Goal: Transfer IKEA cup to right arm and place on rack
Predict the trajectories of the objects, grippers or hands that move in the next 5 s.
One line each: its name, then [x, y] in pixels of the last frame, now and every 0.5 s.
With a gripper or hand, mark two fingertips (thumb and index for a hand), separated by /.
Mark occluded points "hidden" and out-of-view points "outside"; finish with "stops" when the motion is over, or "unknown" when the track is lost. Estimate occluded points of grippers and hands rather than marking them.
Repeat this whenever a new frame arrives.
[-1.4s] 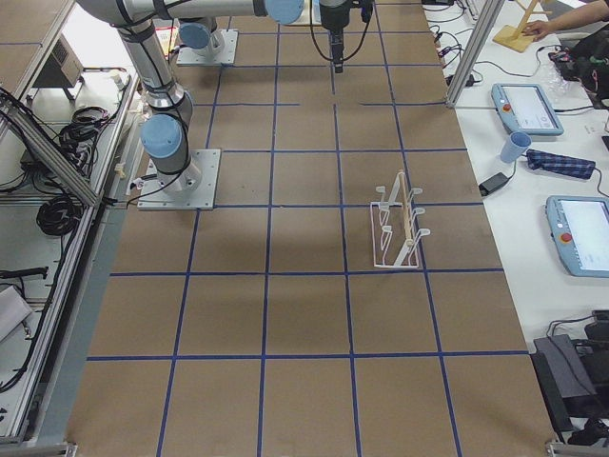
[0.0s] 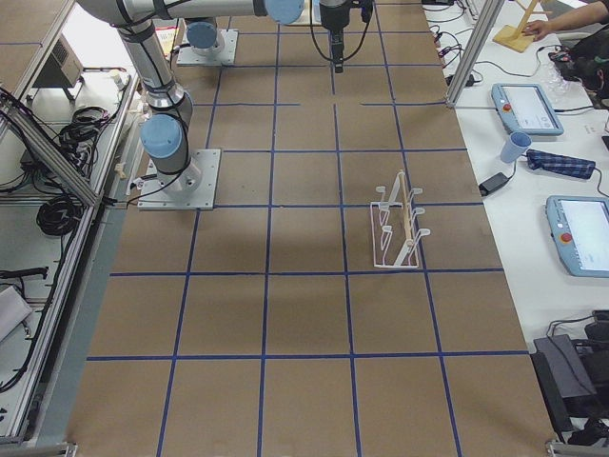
human hand: [525, 30]/[522, 34] [525, 30]/[522, 34] [525, 30]/[522, 34] [525, 30]/[522, 34] [526, 30]/[523, 34] [527, 26]/[524, 31] [527, 22]/[525, 26] stops

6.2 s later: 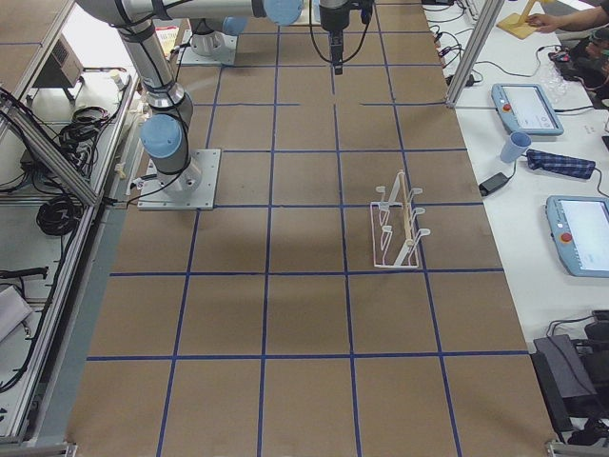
robot's left gripper: outside outside outside outside outside outside outside outside outside [320, 3]/[320, 2] [318, 2]/[318, 1]
robot's right gripper: [339, 56]/[339, 75] [339, 56]/[339, 75] [339, 56]/[339, 74] [339, 55]/[339, 74] [339, 55]/[339, 74] [339, 55]/[339, 74] [339, 55]/[339, 74] [330, 54]/[329, 73] [319, 48]/[314, 69] [320, 43]/[310, 68] [320, 36]/[303, 63]

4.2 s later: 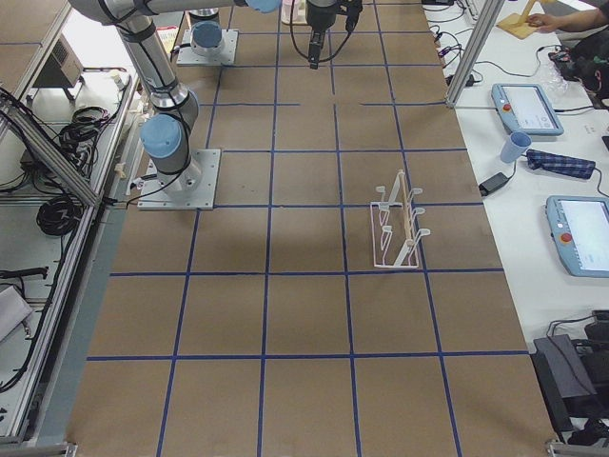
robot's left gripper: [326, 1]/[326, 0] [318, 3]/[318, 2] [318, 3]/[318, 2] [310, 12]/[309, 11] [304, 13]/[304, 12] [302, 15]/[302, 14] [301, 14]/[301, 14] [302, 13]/[302, 12] [302, 13]/[302, 12] [302, 13]/[302, 12] [302, 21]/[301, 4]
robot's right gripper: [320, 46]/[314, 68] [320, 41]/[308, 67] [320, 30]/[301, 57] [317, 8]/[293, 32] [317, 12]/[287, 25] [322, 15]/[291, 22] [322, 8]/[291, 15] [317, 1]/[286, 9] [316, 1]/[288, 9] [314, 2]/[292, 9] [315, 2]/[293, 9]

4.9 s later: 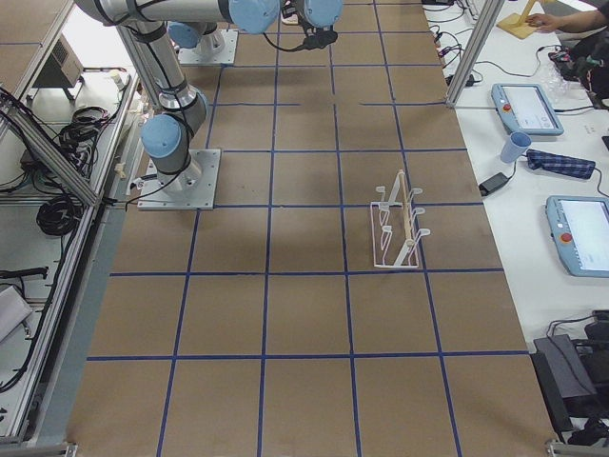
pale grey IKEA cup: hidden hidden hidden [322, 57] [328, 86] [336, 115] [357, 144] [368, 167] [376, 177] [379, 185] [379, 191]
robot's left gripper: [302, 18]/[301, 7] [302, 26]/outside [305, 22]/outside [309, 30]/[308, 4] [313, 37]/[311, 23] [322, 21]/[320, 21] outside/[327, 1] outside outside outside outside
robot's right gripper: [315, 2]/[293, 9] [319, 4]/[297, 11] [329, 20]/[308, 31] [334, 48]/[317, 63] [332, 75]/[320, 92] [345, 100]/[341, 118] [364, 130]/[364, 148] [376, 156]/[379, 174] [385, 165]/[389, 182] [384, 172]/[388, 189] [384, 178]/[389, 195]

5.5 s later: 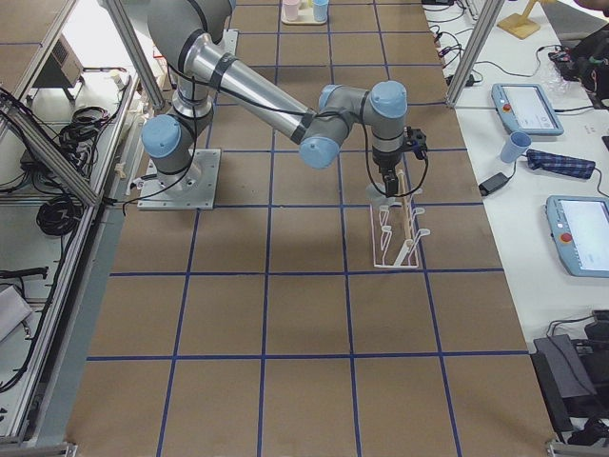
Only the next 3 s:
robot's right gripper: [383, 175]/[389, 196] [373, 160]/[379, 184] [350, 128]/[354, 153] [334, 95]/[336, 117] [323, 56]/[323, 75] [319, 43]/[319, 60] [319, 43]/[319, 60]

